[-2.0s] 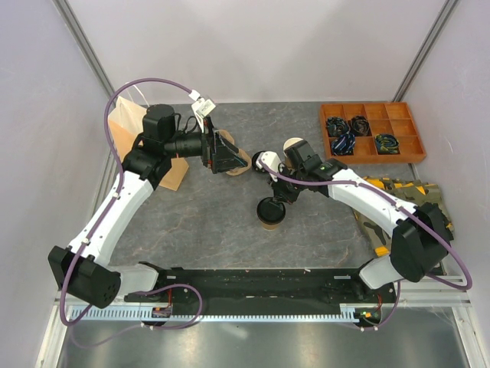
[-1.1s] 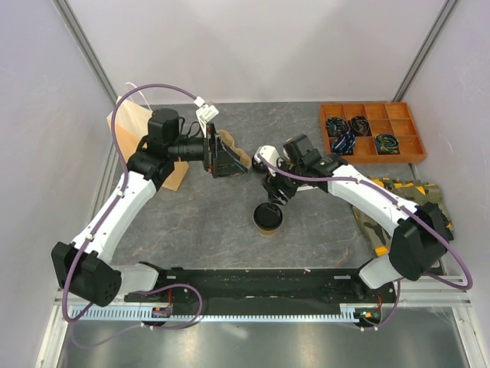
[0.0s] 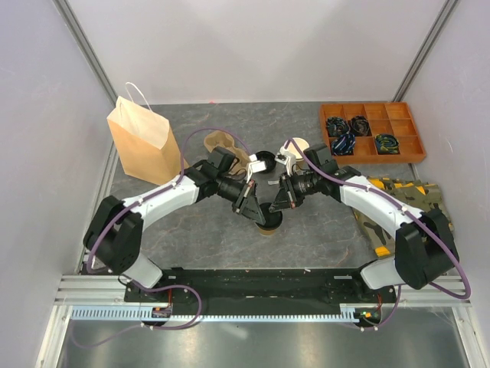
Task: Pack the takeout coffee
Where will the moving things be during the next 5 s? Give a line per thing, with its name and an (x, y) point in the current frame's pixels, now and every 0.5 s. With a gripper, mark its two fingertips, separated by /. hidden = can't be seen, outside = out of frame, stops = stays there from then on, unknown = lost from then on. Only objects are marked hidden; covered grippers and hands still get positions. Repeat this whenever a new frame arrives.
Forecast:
robot's right gripper: (270, 209)/(270, 209) (269, 215)/(269, 215) (268, 214)/(268, 214) (268, 215)/(268, 215) (267, 216)/(267, 216) (267, 216)/(267, 216) (264, 210)/(264, 210) (271, 219)/(271, 219) (269, 206)/(269, 206) (267, 212)/(267, 212) (265, 197)/(265, 197)

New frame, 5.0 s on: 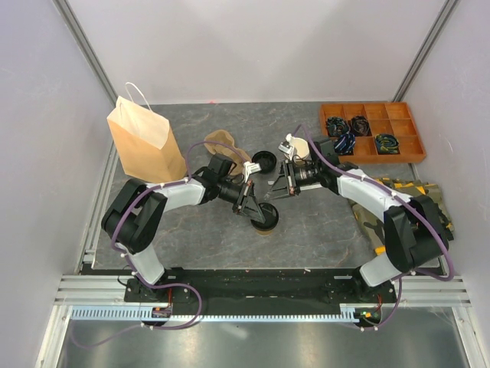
robot's left gripper: (264, 221)/(264, 221) (264, 221)/(264, 221) (264, 221)/(264, 221) (264, 221)/(264, 221) (264, 221)/(264, 221) (264, 221)/(264, 221) (264, 220)/(264, 220) (265, 219)/(265, 219) (265, 213)/(265, 213) (257, 209)/(257, 209) (258, 214)/(258, 214)
robot's right gripper: (265, 198)/(265, 198) (265, 210)/(265, 210) (264, 184)/(264, 184) (266, 199)/(267, 197) (267, 202)/(267, 201) (266, 204)/(266, 203) (266, 204)/(266, 204) (270, 202)/(270, 201) (268, 202)/(269, 202) (269, 206)/(269, 206) (266, 208)/(266, 208)

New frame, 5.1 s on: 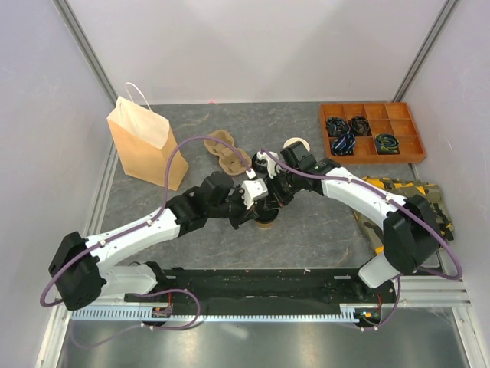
brown coffee cup with black lid: (265, 212) (265, 212) (264, 212) (263, 212) (262, 212) (262, 212) (262, 212) (263, 212) (266, 210) (278, 203) (323, 182)
robot's left gripper: (258, 215)/(258, 215) (263, 216)/(263, 216) (266, 215)/(266, 215) (268, 213)/(269, 214) (242, 148)/(252, 161) (188, 116)/(203, 127) (190, 122)/(205, 131) (191, 123)/(206, 132) (192, 125)/(207, 133) (194, 124)/(208, 133) (196, 125)/(210, 133)
robot's right gripper: (266, 208)/(266, 208) (265, 208)/(265, 208) (265, 208)/(265, 208) (263, 207)/(264, 206) (263, 185)/(270, 178) (270, 196)/(279, 188) (270, 200)/(276, 195) (268, 202)/(271, 199) (271, 198)/(271, 198) (282, 190)/(282, 190) (333, 167)/(333, 167)

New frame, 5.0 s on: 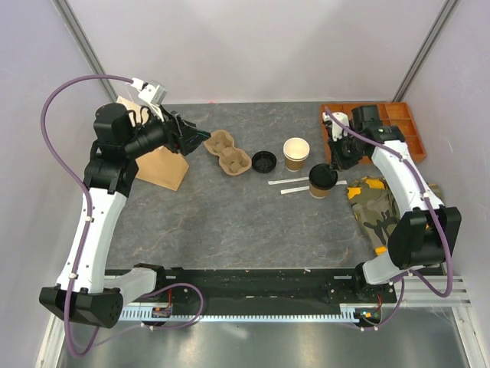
brown coffee cup with black lid: (322, 181) (333, 188) (334, 189) (335, 191) (335, 191) (335, 191) hidden hidden hidden (335, 191) (335, 191)
cardboard cup carrier: (227, 153) (227, 153) (227, 153) (227, 153) (227, 153) (227, 153) (227, 153) (227, 153) (234, 164) (239, 174) (240, 175)
robot's left gripper: (196, 125)/(210, 133) (196, 125)/(210, 133) (197, 125)/(210, 132) (174, 114)/(187, 116) (75, 105)/(88, 98) (90, 133)/(103, 128) (98, 132)/(115, 130) (106, 130)/(122, 129) (107, 127)/(122, 127) (116, 124)/(132, 126) (207, 133)/(221, 150)
robot's right gripper: (331, 168)/(331, 168) (341, 175)/(341, 175) (342, 179)/(347, 176) (334, 173)/(353, 163) (318, 151)/(337, 141) (266, 148)/(280, 134) (225, 169)/(231, 160) (231, 177)/(234, 166) (242, 190)/(242, 185) (241, 216)/(241, 206) (264, 164)/(271, 155)

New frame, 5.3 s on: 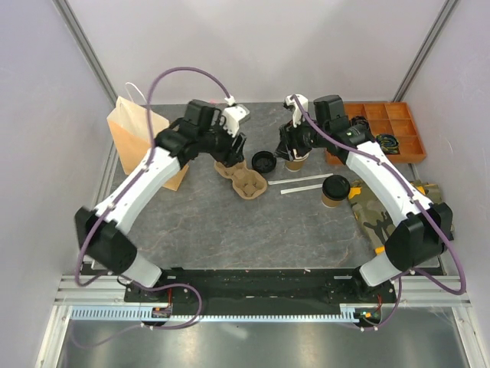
cardboard cup carrier: (240, 176) (240, 176) (240, 176) (240, 177) (238, 166) (200, 144) (142, 120) (139, 122) stops
brown paper bag: (148, 143) (148, 143) (148, 143) (148, 143) (148, 143) (148, 143) (148, 143) (148, 143) (150, 144) (155, 147) (164, 152)
robot's left gripper: (233, 148)/(244, 159) (237, 169)/(248, 178) (236, 171)/(246, 181) (238, 171)/(245, 179) (238, 171)/(244, 178) (189, 114)/(200, 124) (129, 111)/(144, 114) (124, 115)/(139, 117) stops
robot's right gripper: (275, 154)/(285, 146) (284, 149)/(295, 143) (284, 149)/(295, 143) (282, 151)/(294, 145) (281, 147)/(292, 141) (256, 104)/(270, 99) (166, 107)/(180, 94) (156, 121)/(171, 108) (161, 122)/(171, 111) (166, 123)/(168, 121) (181, 125)/(181, 125)

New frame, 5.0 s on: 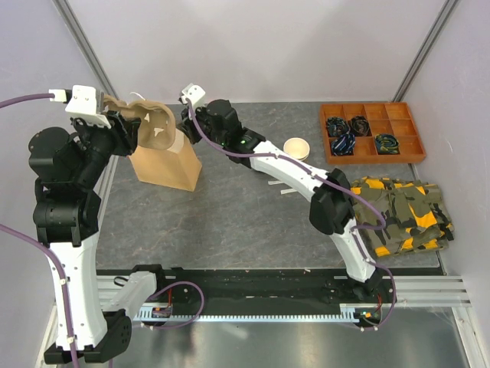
cardboard cup carrier: (138, 123) (142, 120) (164, 125) (183, 124) (199, 122) (214, 132) (213, 140) (211, 137) (210, 134) (211, 130) (214, 127)
brown paper bag: (161, 150) (196, 169) (217, 177) (217, 178) (216, 180) (215, 181) (217, 181) (217, 182) (217, 181) (215, 181) (212, 180)
robot's left gripper: (124, 114)/(138, 116) (129, 113)/(143, 115) (160, 122)/(171, 127) (176, 116)/(184, 122) (197, 118)/(202, 122) (209, 125)/(213, 129) (207, 138)/(210, 141) (204, 131)/(208, 134) (203, 125)/(207, 128) (203, 122)/(206, 125) (208, 121)/(209, 122)
robot's right gripper: (178, 125)/(178, 125) (217, 145)/(217, 145) (237, 170)/(244, 167) (228, 154)/(245, 144) (226, 159)/(230, 157) (228, 157)/(228, 157) (233, 155)/(233, 155) (224, 160)/(237, 154) (222, 161)/(236, 151) (227, 152)/(227, 152) (222, 154)/(222, 154)

